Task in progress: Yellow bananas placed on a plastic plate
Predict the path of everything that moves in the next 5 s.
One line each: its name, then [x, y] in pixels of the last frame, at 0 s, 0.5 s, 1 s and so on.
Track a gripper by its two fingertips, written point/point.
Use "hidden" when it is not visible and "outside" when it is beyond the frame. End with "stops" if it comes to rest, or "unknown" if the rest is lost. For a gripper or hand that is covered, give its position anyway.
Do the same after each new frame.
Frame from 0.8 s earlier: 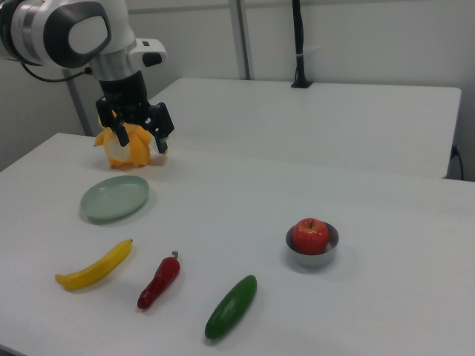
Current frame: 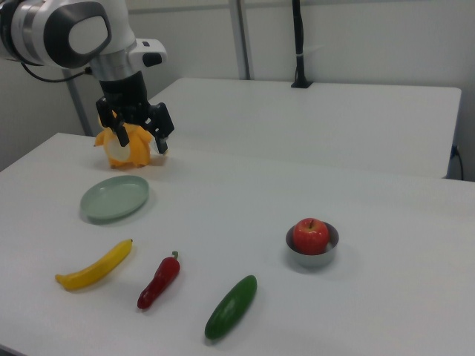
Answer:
yellow banana: [96, 270] [96, 270] [96, 270] [96, 270] [96, 270] [96, 270] [96, 272] [95, 274] [95, 270] [94, 221] [96, 192]
gripper: [163, 151]/[128, 145] [163, 152]/[128, 146] [139, 178]/[103, 172] [99, 216]/[66, 209] [80, 253]/[50, 247] [104, 262]/[79, 252] [116, 266]/[92, 255] [109, 272]/[100, 268] [108, 272]/[100, 268] [107, 223]/[99, 219] [112, 186]/[107, 180]

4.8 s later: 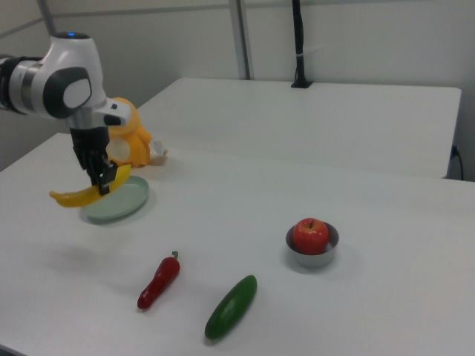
yellow banana: [93, 192] [99, 191] [105, 191] [110, 194] [112, 198] stops
gripper: [106, 193]/[99, 188] [112, 190]/[109, 184] [109, 196]/[106, 190] [115, 200]/[112, 193] [119, 203]/[115, 195] [121, 202]/[112, 183] [121, 175]/[112, 156] [113, 152]/[104, 135] [119, 152]/[98, 135] [142, 143]/[111, 131] [155, 143]/[124, 135]

